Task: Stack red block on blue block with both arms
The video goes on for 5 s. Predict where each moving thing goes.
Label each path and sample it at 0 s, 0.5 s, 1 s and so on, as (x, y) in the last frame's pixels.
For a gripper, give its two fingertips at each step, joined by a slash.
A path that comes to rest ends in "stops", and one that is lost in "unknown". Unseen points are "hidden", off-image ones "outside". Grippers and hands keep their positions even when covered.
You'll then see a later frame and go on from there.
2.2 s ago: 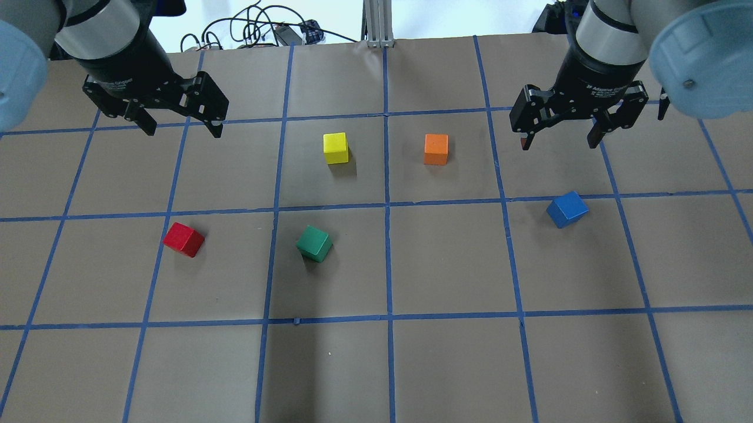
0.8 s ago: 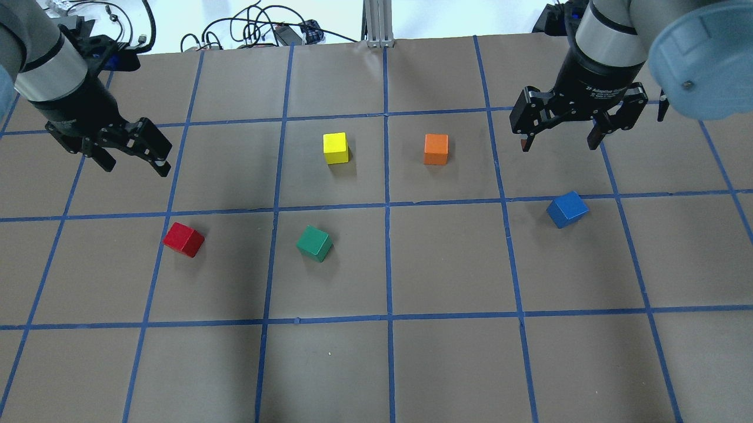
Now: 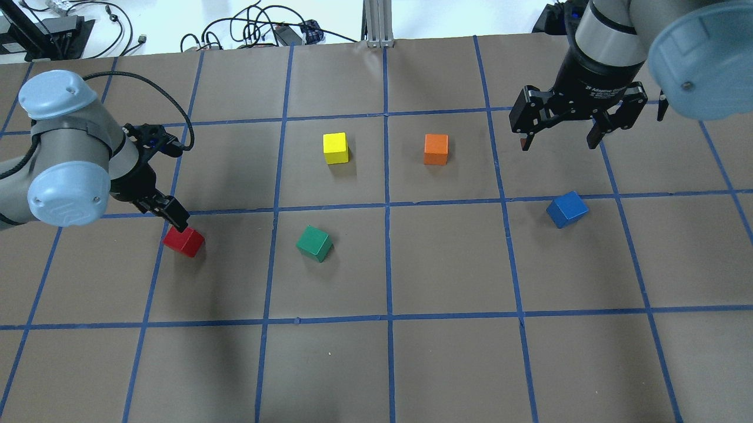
red block: (184, 240) (184, 240) (183, 238) (181, 220) (235, 187) (324, 184) (374, 192) (386, 194) stops
robot's left gripper: (148, 210)/(182, 227) (165, 228)/(196, 246) (173, 234)/(197, 248) (173, 217)/(193, 226) (224, 181)/(247, 187) (321, 187)/(346, 188) (366, 192)/(390, 191) (372, 194)/(396, 194) (349, 167)/(391, 165) (259, 133)/(307, 138) (190, 128)/(244, 138)
robot's right gripper: (526, 146)/(587, 145) (526, 147)/(587, 145) (526, 147)/(587, 145) (526, 147)/(587, 146) (526, 147)/(587, 146) (526, 147)/(587, 146) (527, 145)/(588, 144) (525, 144)/(585, 144) (519, 145)/(578, 145) (508, 142)/(564, 142) (471, 139)/(523, 139)

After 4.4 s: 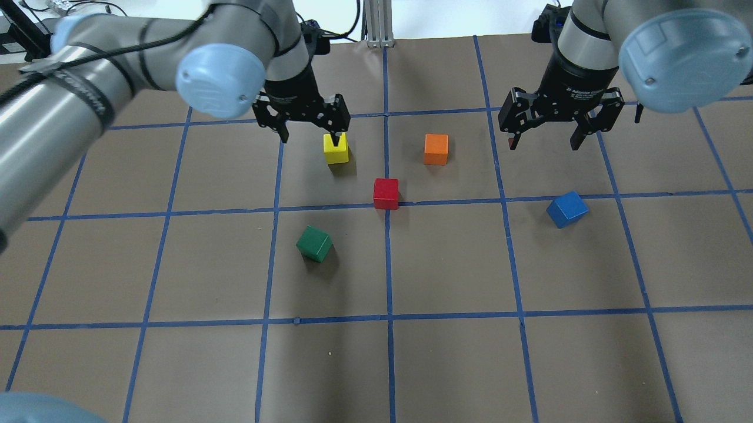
red block: (386, 194) (386, 194) (386, 194) (386, 194) (386, 194) (386, 194) (386, 194) (386, 194) (386, 194) (387, 184) (435, 150)
robot's left gripper: (288, 140)/(334, 142) (199, 126)/(251, 135) (181, 128)/(238, 137) (170, 144)/(232, 146) stops
robot's right gripper: (513, 145)/(570, 146) (484, 138)/(537, 138) (449, 144)/(498, 144) (412, 152)/(459, 152) (378, 164)/(423, 161) (374, 172)/(416, 170) (373, 181)/(415, 180) (368, 189)/(409, 190) (371, 193)/(403, 194) (377, 184)/(401, 184) (424, 145)/(451, 146)

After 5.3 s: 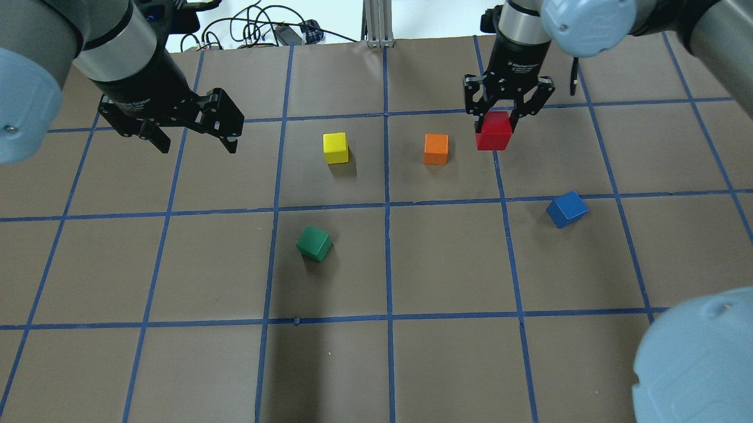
red block: (494, 130) (556, 144) (585, 163) (580, 178) (576, 190) stops
robot's right gripper: (478, 131)/(507, 132) (543, 144)/(570, 142) (575, 163)/(599, 157) (569, 181)/(593, 174) (565, 193)/(589, 187) (565, 194)/(588, 187) (565, 195)/(588, 187) (565, 195)/(588, 188) (565, 196)/(588, 188) (562, 194)/(596, 184) (571, 172)/(614, 161)

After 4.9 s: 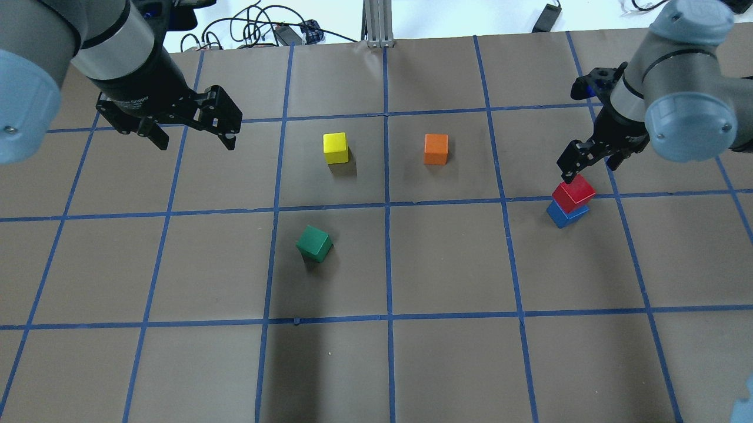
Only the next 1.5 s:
robot's right gripper: (567, 179)/(609, 167) (579, 138)/(632, 132) (523, 132)/(580, 128) (504, 140)/(562, 135)

